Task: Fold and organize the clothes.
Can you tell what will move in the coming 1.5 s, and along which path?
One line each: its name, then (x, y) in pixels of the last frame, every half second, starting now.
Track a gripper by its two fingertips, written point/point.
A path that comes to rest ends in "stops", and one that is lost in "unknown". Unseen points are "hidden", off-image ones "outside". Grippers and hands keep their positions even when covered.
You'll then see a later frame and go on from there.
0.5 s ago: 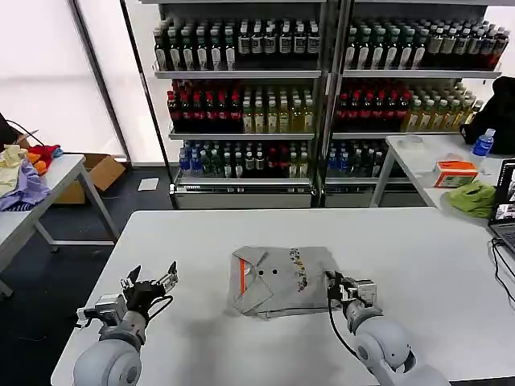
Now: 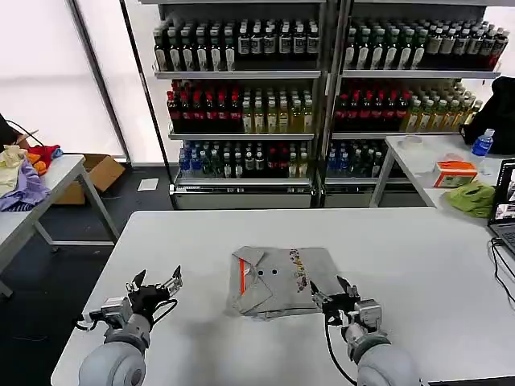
robot's right gripper: (308, 279)/(336, 273) (304, 299)/(331, 297) (309, 293)/(336, 293) (342, 252)/(374, 249)

